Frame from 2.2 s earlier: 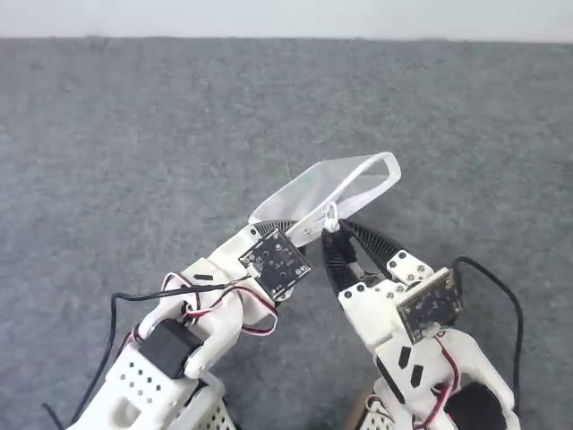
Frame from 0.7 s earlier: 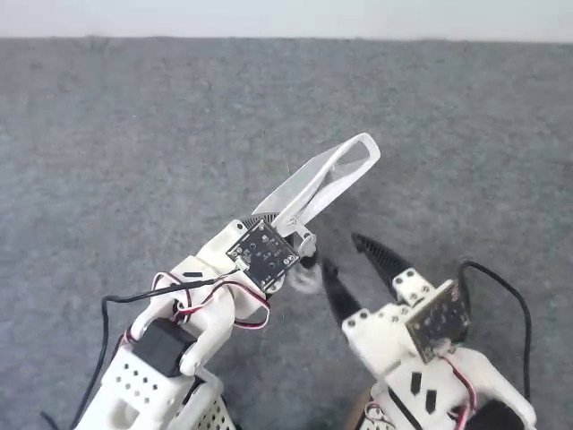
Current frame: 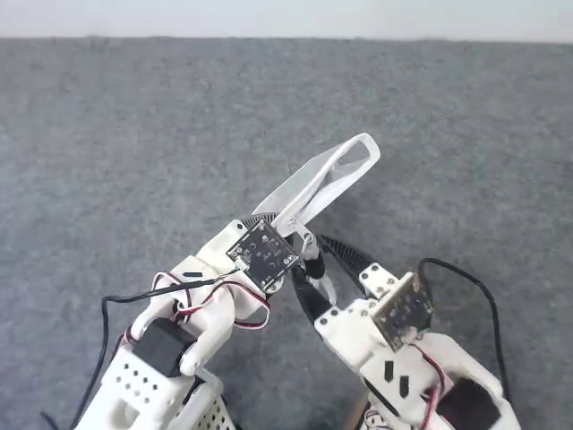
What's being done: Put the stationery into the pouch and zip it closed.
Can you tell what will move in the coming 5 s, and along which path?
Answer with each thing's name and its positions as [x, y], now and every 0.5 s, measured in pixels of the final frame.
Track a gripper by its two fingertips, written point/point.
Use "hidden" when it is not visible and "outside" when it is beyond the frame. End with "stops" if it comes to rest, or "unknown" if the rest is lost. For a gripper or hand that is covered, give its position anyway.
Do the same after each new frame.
right gripper: [294, 261]/[316, 235] [297, 246]/[312, 231] [303, 237]/[320, 224] [296, 242]/[314, 228] [310, 228]/[325, 216] [330, 209]/[340, 200] [347, 192]/[355, 185] [361, 176]/[370, 169] [376, 164]/[385, 159] [396, 145]/[406, 140] [410, 130]/[421, 127]

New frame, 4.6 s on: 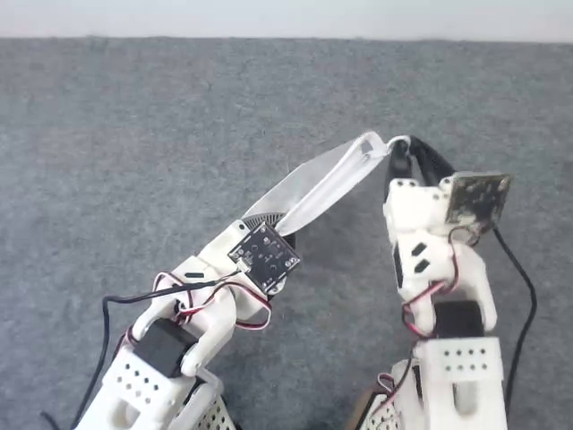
translucent white mesh zipper pouch with stationery: [317, 184] [318, 184] [318, 188] [316, 205] [313, 209] [316, 212] [315, 212] [299, 208] [285, 205] [289, 210] [289, 210]
left gripper: [287, 213]/[292, 218] [289, 214]/[294, 219] [289, 216]/[294, 220] [284, 222]/[290, 226] [279, 222]/[286, 226] [264, 216]/[286, 231] [253, 209]/[291, 229] [215, 206]/[265, 219] [175, 202]/[232, 207] [160, 193]/[217, 192] [163, 186]/[218, 185]
right gripper: [400, 141]/[410, 136] [413, 127]/[424, 125] [418, 142]/[455, 145] [401, 174]/[443, 168] [359, 202]/[398, 184] [336, 235]/[371, 211] [321, 235]/[348, 214] [305, 229]/[325, 213] [293, 224]/[308, 214] [300, 223]/[309, 217] [322, 197]/[329, 194]

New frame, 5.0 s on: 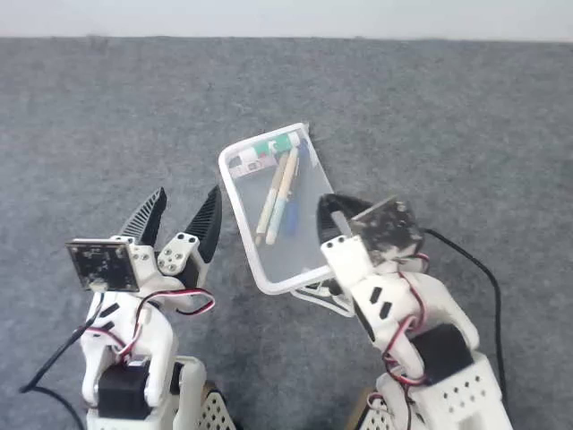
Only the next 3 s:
left gripper: [163, 186]/[218, 185] [162, 186]/[218, 184] [141, 187]/[194, 179] [125, 192]/[177, 181] [131, 218]/[183, 210] [138, 244]/[189, 239] [143, 265]/[193, 262]
right gripper: [322, 197]/[329, 194] [370, 177]/[376, 176] [391, 176]/[397, 175] [409, 181]/[415, 181] [413, 214]/[420, 214] [417, 247]/[424, 247] [421, 273]/[428, 273]

